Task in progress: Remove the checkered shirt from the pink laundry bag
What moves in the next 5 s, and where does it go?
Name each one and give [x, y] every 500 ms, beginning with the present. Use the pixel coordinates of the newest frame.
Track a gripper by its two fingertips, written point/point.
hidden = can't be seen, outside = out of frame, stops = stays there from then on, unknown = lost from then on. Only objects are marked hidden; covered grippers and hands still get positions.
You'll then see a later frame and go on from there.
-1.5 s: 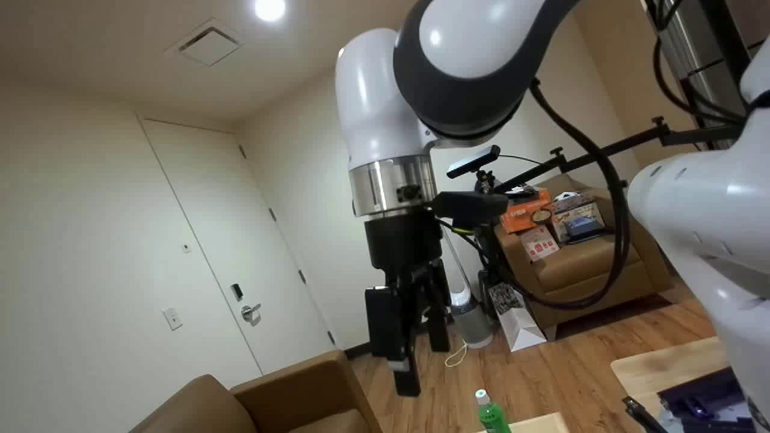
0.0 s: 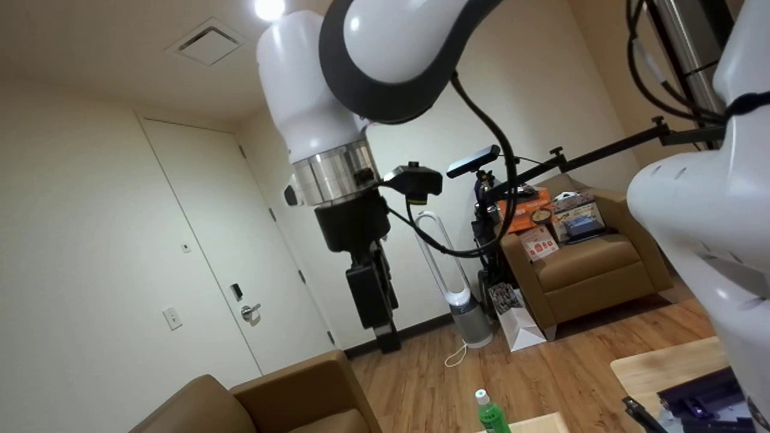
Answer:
gripper: [392, 309]/[392, 348] [380, 415]/outside [375, 427]/outside outside outside outside outside outside outside outside outside

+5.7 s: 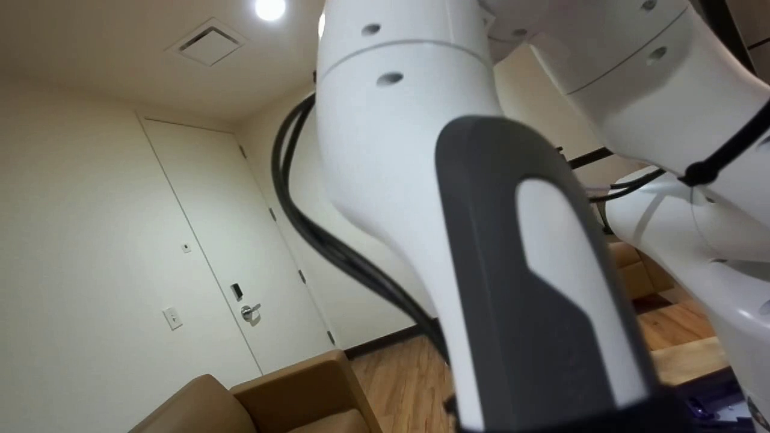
checkered shirt: hidden hidden hidden hidden hidden [361, 399] [358, 385] [356, 363] [374, 341] [395, 338] [417, 336]
gripper: outside outside outside outside outside [367, 378]/[358, 399] [371, 353]/[360, 371] [371, 305]/[358, 314] [389, 274]/[377, 281] [427, 253]/[416, 258] [426, 275]/[414, 280]

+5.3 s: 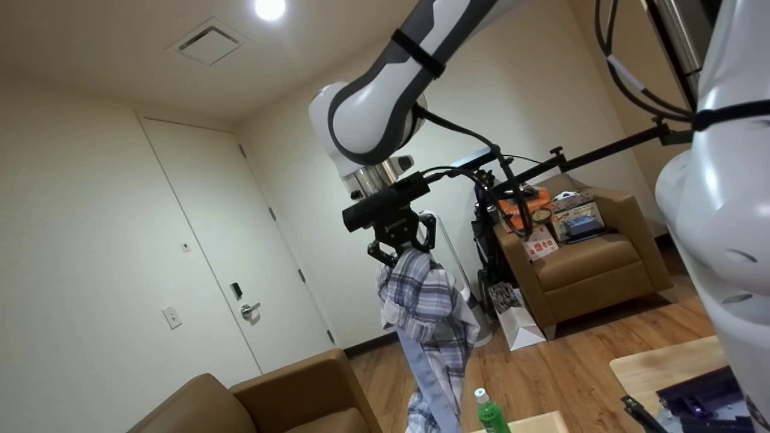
checkered shirt: [428, 334] [436, 317] [443, 300] [438, 314] [439, 351] [438, 379] [424, 404] [418, 423] [419, 429] [416, 432] hidden
gripper: [430, 273]/[419, 279] [449, 199]/[438, 202] [427, 182]/[417, 185] [392, 242]/[380, 245] [415, 292]/[404, 297] [420, 322]/[409, 328] [417, 390]/[405, 400] [419, 412]/[409, 424] outside outside outside

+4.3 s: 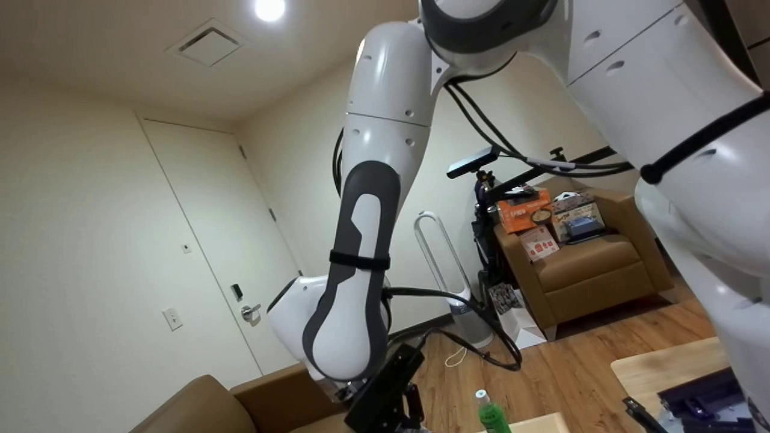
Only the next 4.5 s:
gripper: outside outside outside outside outside outside outside outside [435, 429]/outside [434, 403]/outside

